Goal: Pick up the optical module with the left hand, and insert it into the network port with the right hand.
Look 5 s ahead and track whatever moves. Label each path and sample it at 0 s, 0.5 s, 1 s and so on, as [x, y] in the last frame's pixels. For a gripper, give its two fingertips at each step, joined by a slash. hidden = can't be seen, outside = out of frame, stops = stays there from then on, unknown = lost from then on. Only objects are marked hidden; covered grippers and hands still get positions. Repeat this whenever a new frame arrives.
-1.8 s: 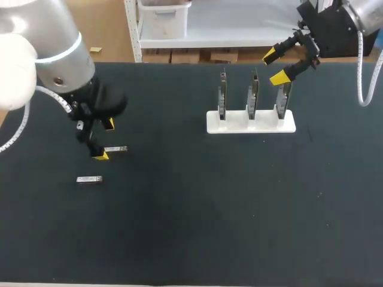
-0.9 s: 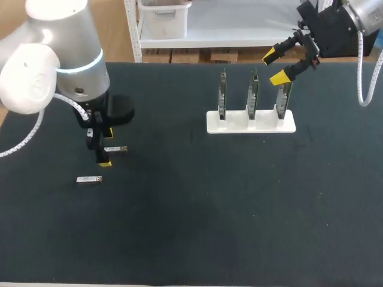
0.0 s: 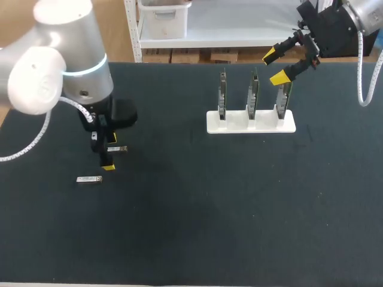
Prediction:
small silver optical module: [116, 149] [116, 149] [118, 146] [120, 143] [122, 139] [145, 91] [172, 53] [207, 30] [236, 32] [247, 38] [257, 44]
robot's left gripper: [112, 143]/[110, 168] [110, 143]/[108, 168] [110, 142]/[109, 168] [108, 152]/[107, 161] [113, 142]/[114, 145] [133, 94]/[134, 98] [168, 53]/[169, 57] [205, 37]/[206, 40] [236, 39]/[237, 43] [251, 44]/[251, 47] [259, 52]/[259, 55]

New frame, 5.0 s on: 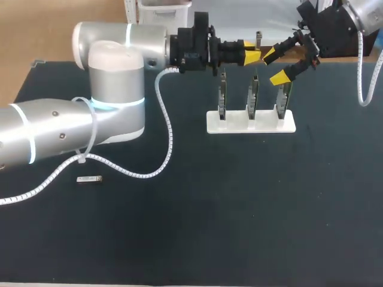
small silver optical module: [257, 44] [258, 48] [258, 52] [259, 55] [259, 57] [259, 58] stops
robot's left gripper: [259, 52]/[259, 55] [264, 56]/[264, 60] [260, 59]/[260, 62] [259, 62]/[259, 65] [260, 64]/[260, 67] [258, 66]/[259, 69] [258, 67]/[258, 70] stops
robot's right gripper: [272, 82]/[265, 63] [272, 82]/[265, 63] [272, 82]/[265, 63] [272, 82]/[265, 63] [272, 82]/[265, 63] [272, 82]/[265, 63] [272, 82]/[265, 63] [272, 82]/[265, 63] [272, 82]/[265, 63] [271, 73]/[265, 54] [268, 66]/[262, 46]

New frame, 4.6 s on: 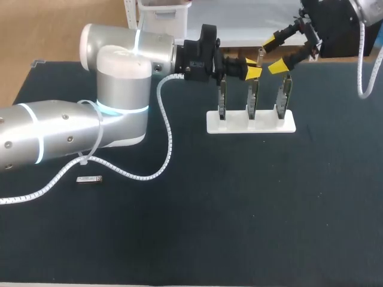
robot's left gripper: [259, 69]/[260, 72] [259, 69]/[260, 72] [259, 69]/[260, 72] [259, 69]/[260, 72] [259, 69]/[260, 72] [259, 69]/[260, 72] [258, 66]/[261, 75] [256, 60]/[261, 81] [246, 63]/[251, 85] [244, 68]/[248, 90] [243, 72]/[247, 95]
robot's right gripper: [270, 71]/[264, 51] [267, 66]/[261, 46] [264, 65]/[258, 46] [263, 65]/[256, 45] [261, 63]/[257, 48] [260, 57]/[259, 54] stops

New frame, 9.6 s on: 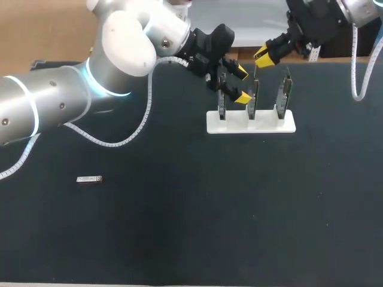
small silver optical module: [256, 68] [256, 68] [256, 69] [256, 70] [256, 73] [256, 73] [256, 73] [255, 76] [255, 79] [254, 83] [254, 83]
robot's right gripper: [258, 64]/[257, 60] [257, 64]/[257, 61] [257, 64]/[257, 61] [257, 67]/[257, 63] [257, 71]/[256, 64] [260, 66]/[256, 49] [256, 58]/[256, 56] [256, 63]/[256, 63] [257, 73]/[257, 73] [255, 68]/[255, 68] [279, 54]/[279, 54]

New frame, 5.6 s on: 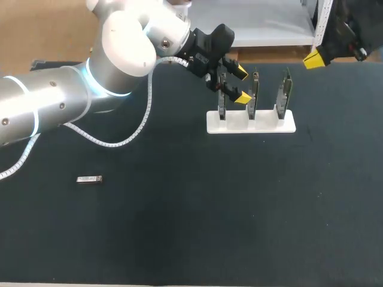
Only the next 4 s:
robot's left gripper: [245, 78]/[248, 100] [245, 78]/[248, 100] [245, 78]/[248, 100] [244, 73]/[246, 95] [229, 53]/[230, 78] [163, 79]/[161, 107] [120, 125]/[117, 157] [83, 153]/[81, 186] [72, 165]/[69, 196]
robot's right gripper: [305, 65]/[305, 65] [305, 68]/[305, 68] [305, 72]/[302, 65] [307, 79]/[299, 59] stops

